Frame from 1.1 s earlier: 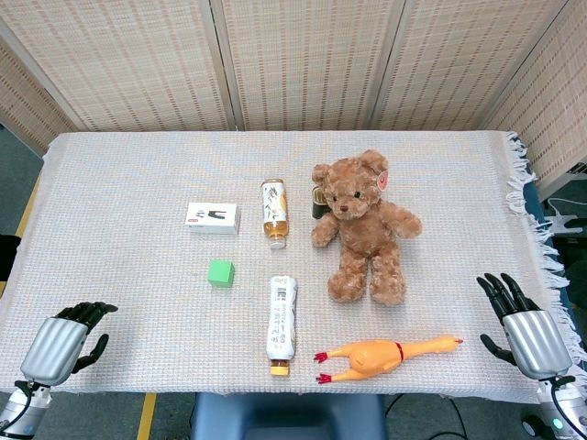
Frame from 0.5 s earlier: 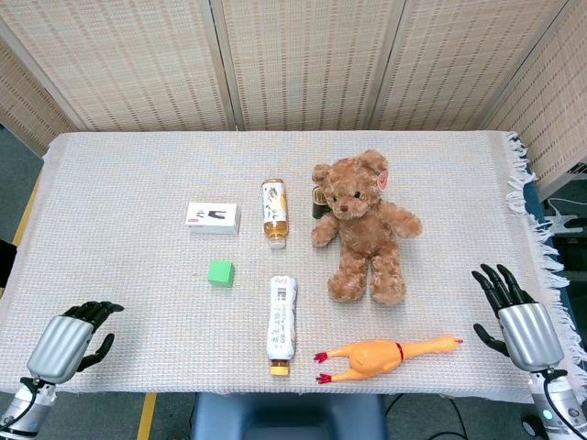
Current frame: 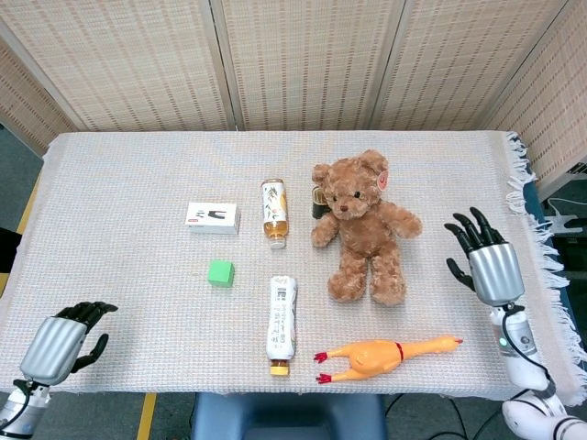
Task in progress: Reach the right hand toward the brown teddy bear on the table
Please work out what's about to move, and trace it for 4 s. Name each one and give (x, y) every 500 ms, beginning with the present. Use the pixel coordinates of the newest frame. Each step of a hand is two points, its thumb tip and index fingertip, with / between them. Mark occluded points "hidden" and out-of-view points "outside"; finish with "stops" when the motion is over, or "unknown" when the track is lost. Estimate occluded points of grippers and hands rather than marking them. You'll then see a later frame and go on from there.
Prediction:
right robot hand: (449, 260)/(446, 225) (428, 248)/(421, 214) (411, 239)/(405, 212) (412, 237)/(408, 213) (415, 236)/(412, 212) (416, 236)/(413, 212) (414, 238)/(413, 215) (415, 240)/(414, 212) (420, 259)/(424, 211)

